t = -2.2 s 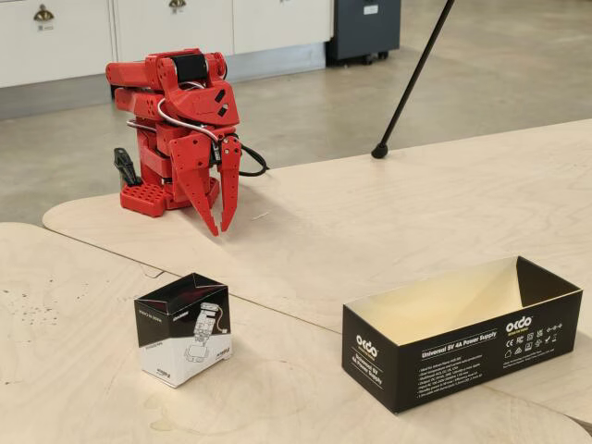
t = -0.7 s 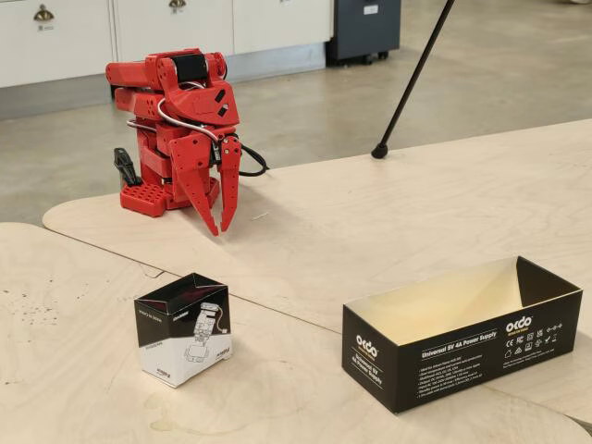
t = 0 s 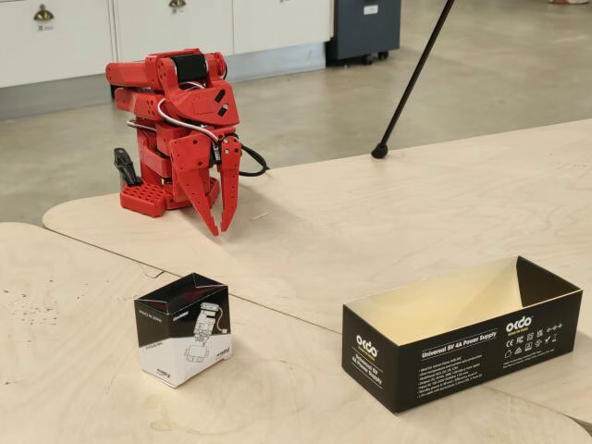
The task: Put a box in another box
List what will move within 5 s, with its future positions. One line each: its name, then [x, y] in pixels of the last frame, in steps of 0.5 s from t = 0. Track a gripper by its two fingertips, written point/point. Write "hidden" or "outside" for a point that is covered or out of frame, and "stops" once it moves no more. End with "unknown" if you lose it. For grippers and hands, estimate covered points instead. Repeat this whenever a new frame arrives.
small black and white box: [183, 330] [183, 330] [183, 330] [183, 330] [183, 330] [183, 330] [184, 331] [185, 331] [188, 315] [196, 276] [204, 236]
red robot gripper: [216, 235]/[224, 231] [216, 235]/[224, 231] [216, 231]/[227, 227] [202, 211]/[234, 201] [174, 202]/[226, 181] [177, 245]/[249, 229] [166, 282]/[245, 267] [146, 308]/[223, 294] [146, 311]/[221, 299] [160, 280]/[226, 266] [173, 249]/[232, 234]

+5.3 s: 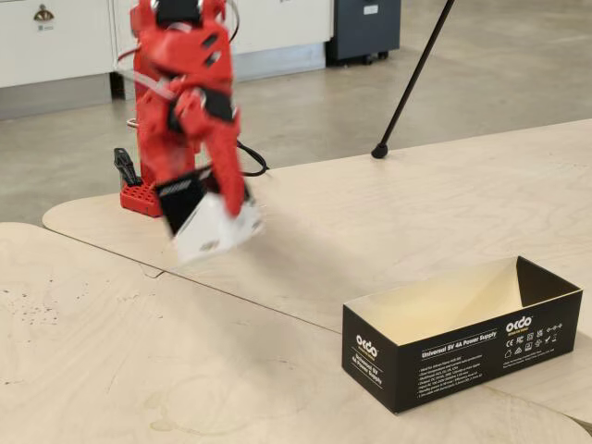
small black and white box: [209, 213] [370, 90] [449, 150] [452, 206] [452, 235] [477, 268] [501, 302] stops
red robot gripper: [181, 230]/[235, 215] [352, 117]/[406, 80] [432, 175]/[484, 139] [429, 223]/[485, 195] [412, 233]/[472, 210] [365, 193]/[429, 167] [319, 154]/[385, 125] [212, 194]/[221, 191] [185, 237]/[193, 233] [181, 238]/[190, 235] [178, 240]/[186, 236]

